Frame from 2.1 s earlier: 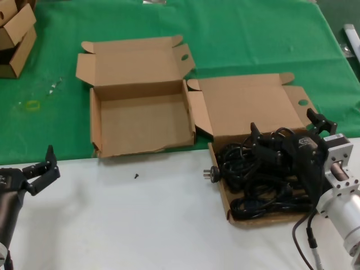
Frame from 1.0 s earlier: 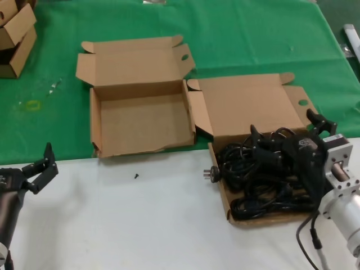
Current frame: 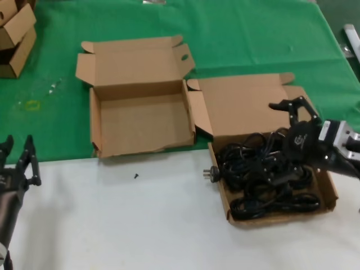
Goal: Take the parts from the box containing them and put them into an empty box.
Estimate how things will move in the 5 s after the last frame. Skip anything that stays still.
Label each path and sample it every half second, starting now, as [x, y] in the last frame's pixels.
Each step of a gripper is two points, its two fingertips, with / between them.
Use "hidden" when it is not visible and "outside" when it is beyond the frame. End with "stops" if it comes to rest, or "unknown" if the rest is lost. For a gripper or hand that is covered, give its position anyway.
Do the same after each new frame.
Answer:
bundled black power cord: [253, 154] [253, 154] [253, 154] [253, 154] [251, 156] [254, 137] [256, 118] [207, 88] [156, 89] [148, 99] [140, 109]
robot's left gripper: [17, 140]/[35, 139] [23, 139]/[30, 138] stops
robot's right gripper: [251, 164]/[270, 109] [274, 185]/[259, 128] [274, 175]/[252, 127] [270, 172]/[251, 130] [263, 165]/[251, 137] [261, 156]/[256, 144] [259, 120]/[257, 112] [212, 87]/[211, 77] [160, 92]/[158, 84] [145, 104]/[143, 96] [147, 112]/[146, 105]

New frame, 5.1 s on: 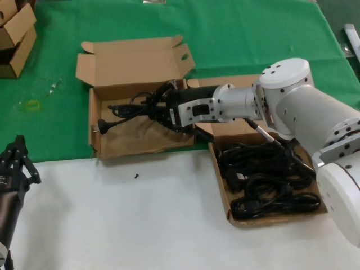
bundled black power cord: [139, 111] [142, 114] [145, 118] stops
robot's left gripper: [24, 139]/[28, 138] [24, 139]/[28, 138] [24, 139]/[28, 138] [24, 139]/[28, 138] [24, 139]/[28, 138] [24, 139]/[28, 138] [21, 139]/[31, 138] [14, 141]/[38, 139] outside/[50, 142] outside/[54, 145] outside/[55, 145]
robot's right gripper: [147, 113]/[145, 105] [149, 117]/[145, 101] [157, 108]/[153, 79] [179, 110]/[176, 62] [199, 115]/[199, 62] [208, 117]/[212, 63] [204, 118]/[217, 65] [204, 120]/[230, 71] [212, 121]/[249, 79] [227, 123]/[274, 92] [250, 126]/[304, 109]

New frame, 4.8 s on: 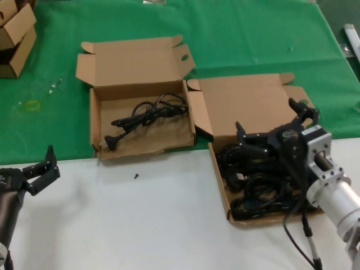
robot's right gripper: [240, 125]/[292, 102] [255, 127]/[309, 113] stops

